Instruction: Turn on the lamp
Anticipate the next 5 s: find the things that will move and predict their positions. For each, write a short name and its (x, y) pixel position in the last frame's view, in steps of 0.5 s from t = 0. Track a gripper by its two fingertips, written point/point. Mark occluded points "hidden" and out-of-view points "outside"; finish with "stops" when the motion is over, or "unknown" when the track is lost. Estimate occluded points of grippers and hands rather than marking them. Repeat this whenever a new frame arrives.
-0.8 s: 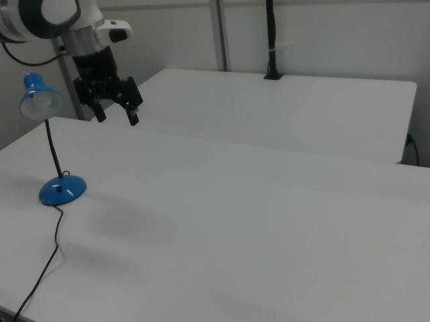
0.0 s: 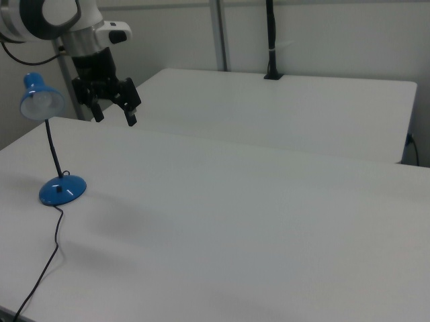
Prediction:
gripper: (132, 125)/(103, 121) (130, 130)/(100, 128) (104, 148)/(73, 149) (67, 173)/(62, 173) (56, 184)/(55, 184) (55, 184)/(55, 183) (55, 187)/(55, 187) (55, 187)/(55, 187) (55, 187)/(55, 187) (56, 187)/(56, 187) (53, 191)/(53, 191)

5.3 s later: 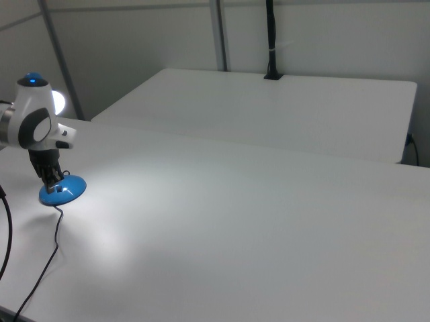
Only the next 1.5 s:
gripper: (51, 192)/(51, 192) (72, 179)/(71, 179) (119, 140)/(98, 134) (145, 130)/(115, 126)

